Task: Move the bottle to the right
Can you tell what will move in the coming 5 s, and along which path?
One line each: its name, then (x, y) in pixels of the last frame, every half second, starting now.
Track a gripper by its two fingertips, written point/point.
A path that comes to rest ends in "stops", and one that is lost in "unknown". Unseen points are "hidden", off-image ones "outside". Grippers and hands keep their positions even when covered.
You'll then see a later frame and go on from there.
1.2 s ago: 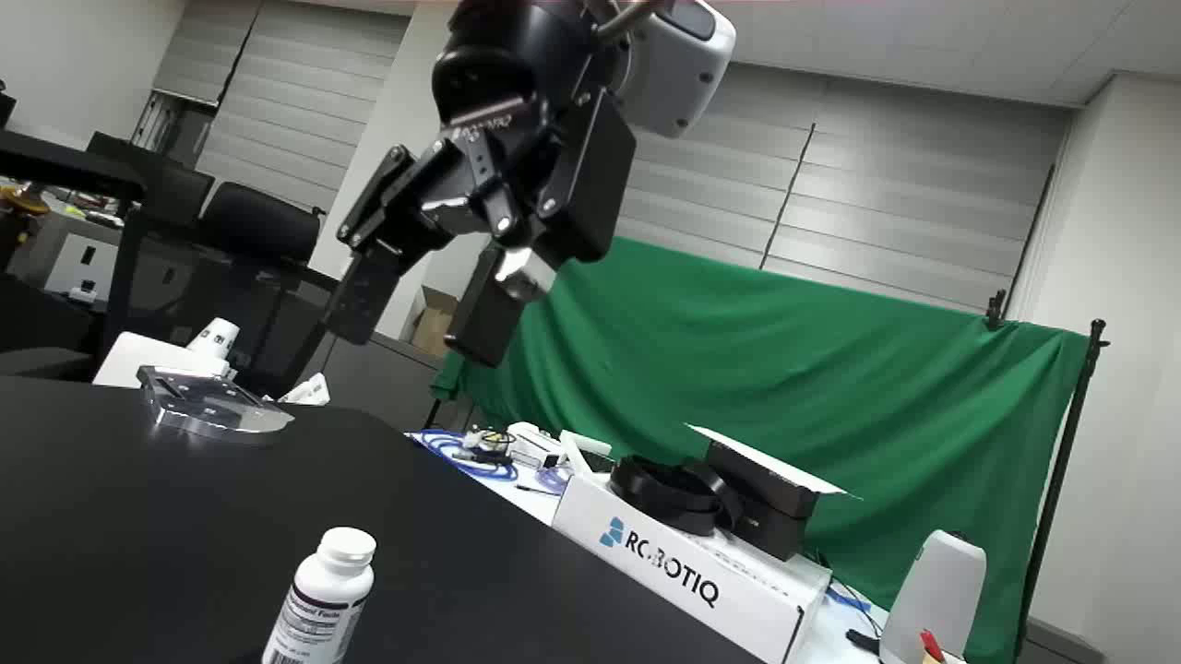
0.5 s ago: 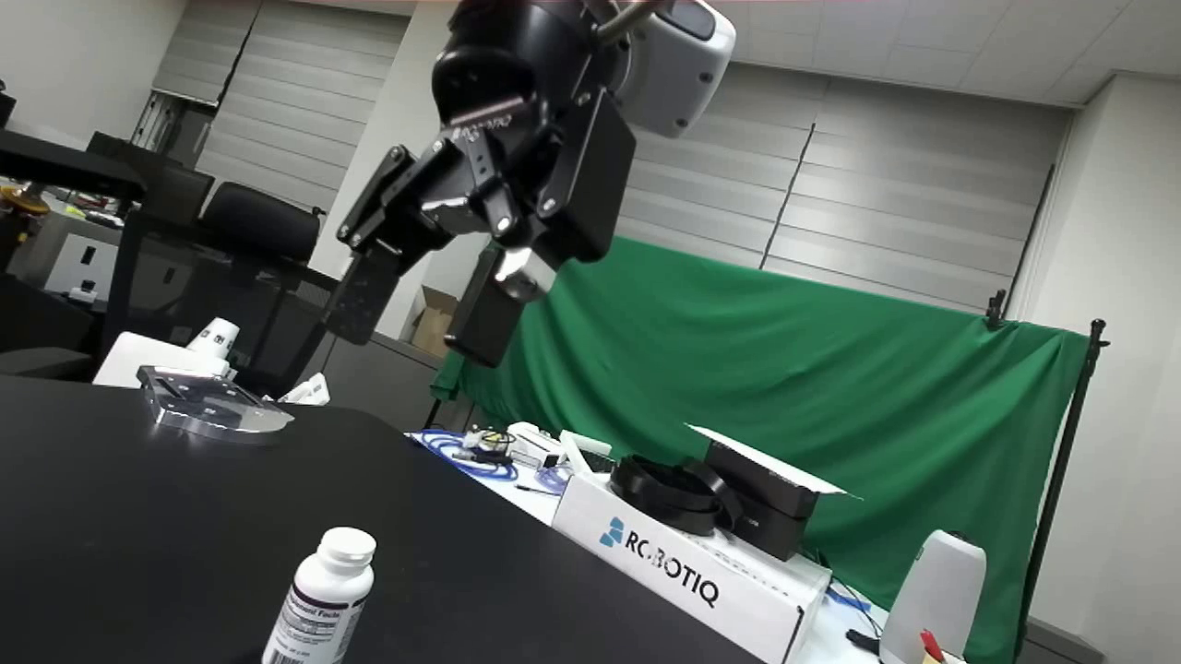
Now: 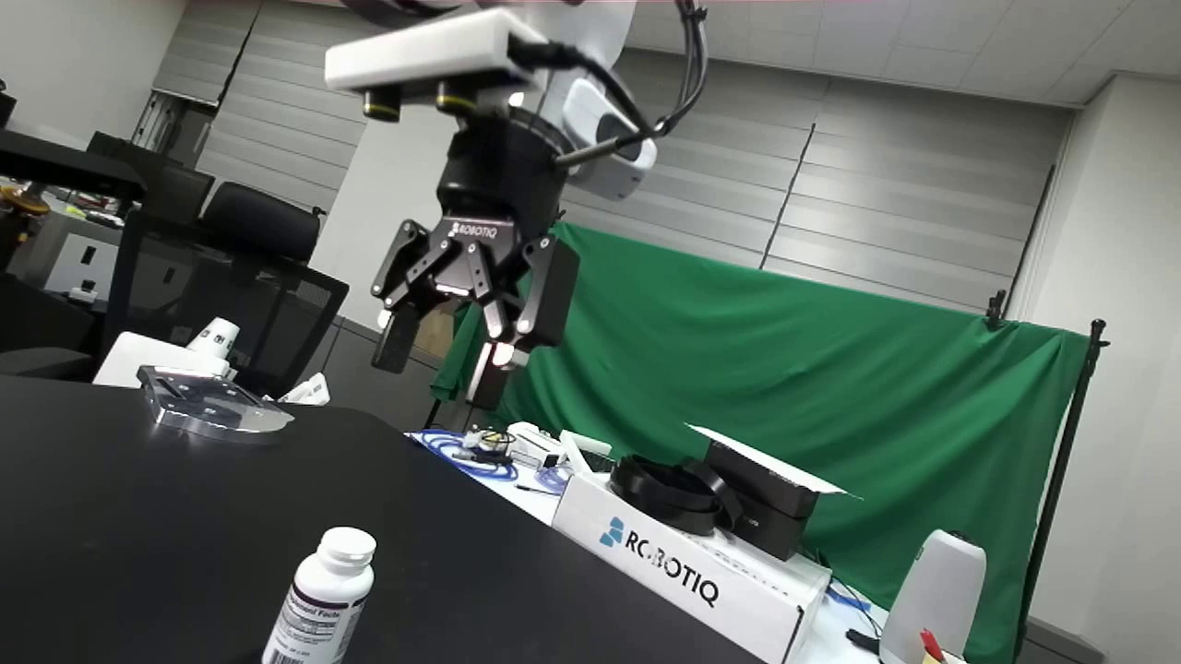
white pill bottle: (321, 609) (321, 609) (321, 609) (321, 609) (329, 609) (386, 598) (512, 593) (673, 643) hidden hidden hidden
black two-finger gripper: (387, 367)/(480, 406) (363, 425)/(450, 464) (337, 479)/(419, 521) (320, 518)/(386, 561) (336, 538)/(376, 569) (391, 526)/(432, 557) (507, 530)/(554, 558) (650, 624)/(717, 637) outside outside (758, 612)/(917, 662)

